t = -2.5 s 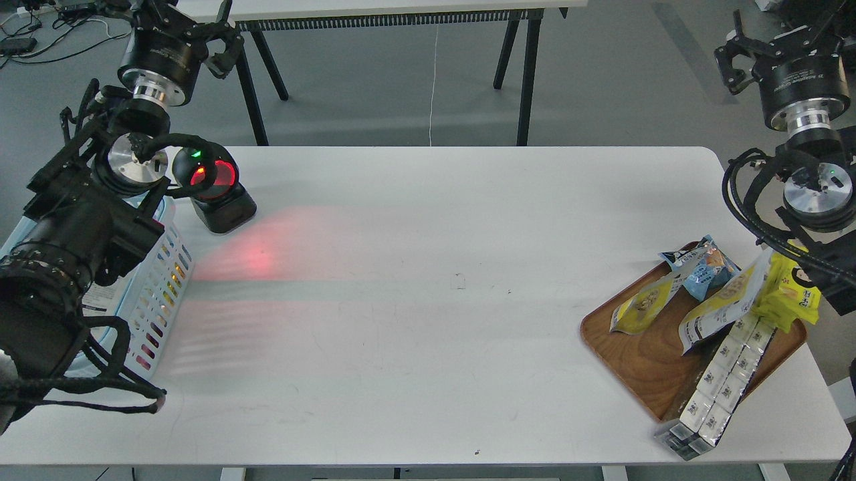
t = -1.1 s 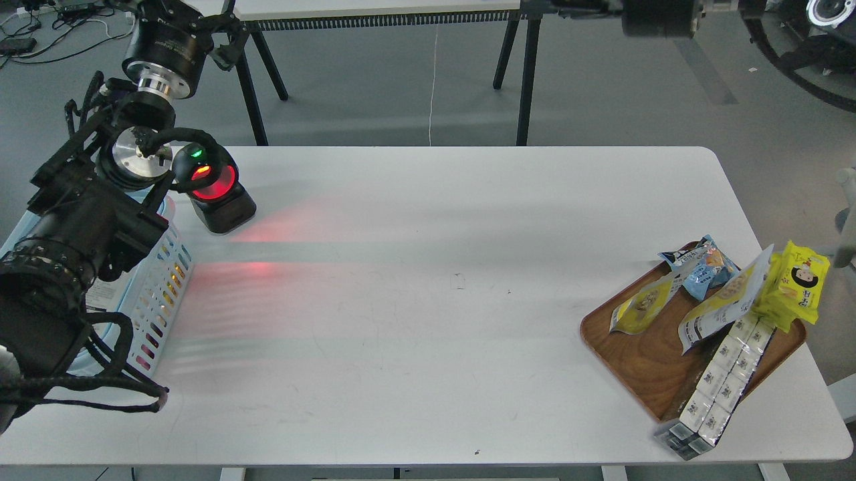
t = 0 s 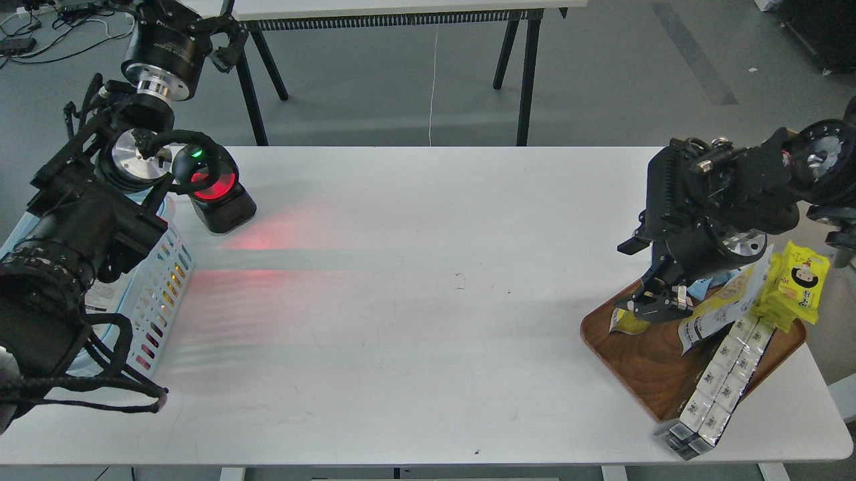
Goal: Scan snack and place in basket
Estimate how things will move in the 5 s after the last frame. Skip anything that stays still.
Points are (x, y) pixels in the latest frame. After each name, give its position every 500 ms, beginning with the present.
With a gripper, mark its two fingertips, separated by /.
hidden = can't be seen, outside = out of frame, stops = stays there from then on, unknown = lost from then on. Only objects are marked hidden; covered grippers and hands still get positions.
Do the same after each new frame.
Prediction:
yellow and white snack pouch: (650, 298) (650, 298) (650, 298) (646, 290) (635, 275) (575, 229) (503, 227) (436, 262) (410, 292) (417, 300) (427, 302)
robot's left gripper: outside/(242, 2) outside outside outside outside outside stops
robot's right gripper: (623, 303)/(627, 254) (668, 302)/(674, 257) (672, 293)/(680, 256) (671, 275)/(672, 271) (655, 260)/(655, 260) (605, 191)/(605, 191) (531, 204)/(531, 204) (453, 252)/(453, 252) (424, 275)/(424, 275) (431, 285)/(431, 284) (435, 295)/(435, 281)

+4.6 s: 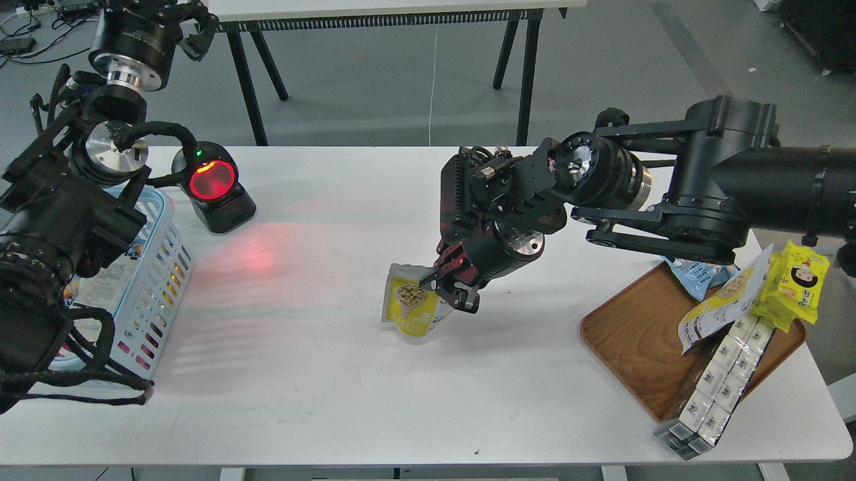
yellow and white snack pouch: (417, 301) (428, 302) (430, 302) (432, 302) (432, 302) (432, 302) (432, 302) (432, 302) (435, 303) (434, 299) (420, 280)
robot's left gripper: outside outside outside outside outside outside/(425, 14) (473, 222)/(444, 175) (441, 308)/(428, 258) (453, 300)/(446, 273) (446, 285)/(445, 282) (430, 267)/(430, 267)
robot's right gripper: (431, 286)/(431, 284) (436, 293)/(437, 277) (452, 241)/(468, 185) (499, 86)/(532, 67) outside outside outside/(733, 35) (808, 11)/(727, 50) (784, 11)/(706, 50) (794, 8)/(714, 47) (804, 5)/(723, 44)

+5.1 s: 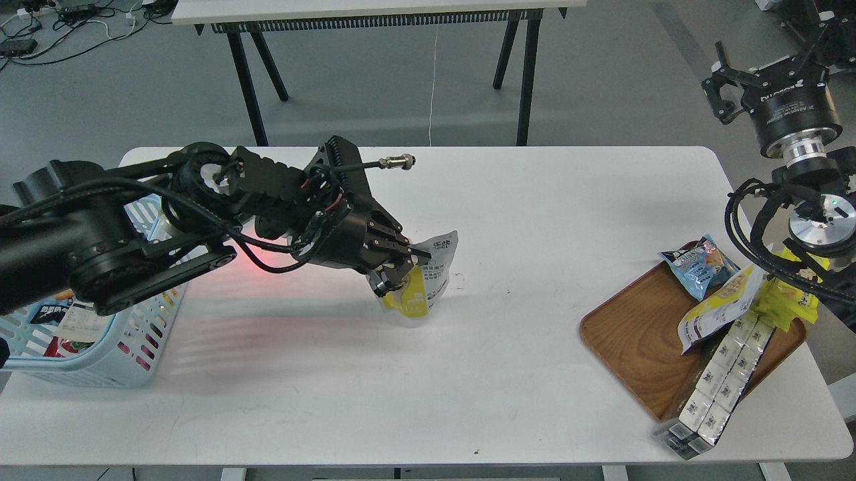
yellow and white snack pouch: (417, 277) (316, 235) (281, 218) (266, 210) (289, 211) (237, 166) (94, 151) (99, 208) (103, 243) stops
robot's left gripper: (421, 255)/(421, 255) (330, 217)/(330, 217) (266, 192)/(266, 192) (270, 185)/(270, 185) (303, 196)/(303, 196) (232, 129)/(232, 129) (67, 119)/(66, 119) (41, 172)/(38, 171) (63, 172)/(29, 160) outside outside
robot's right gripper: (806, 4)/(724, 44) outside/(742, 37) outside/(743, 37) outside/(744, 36) outside/(752, 35) outside/(765, 32) outside/(769, 32) outside/(770, 37) outside/(775, 36) outside/(816, 8) outside

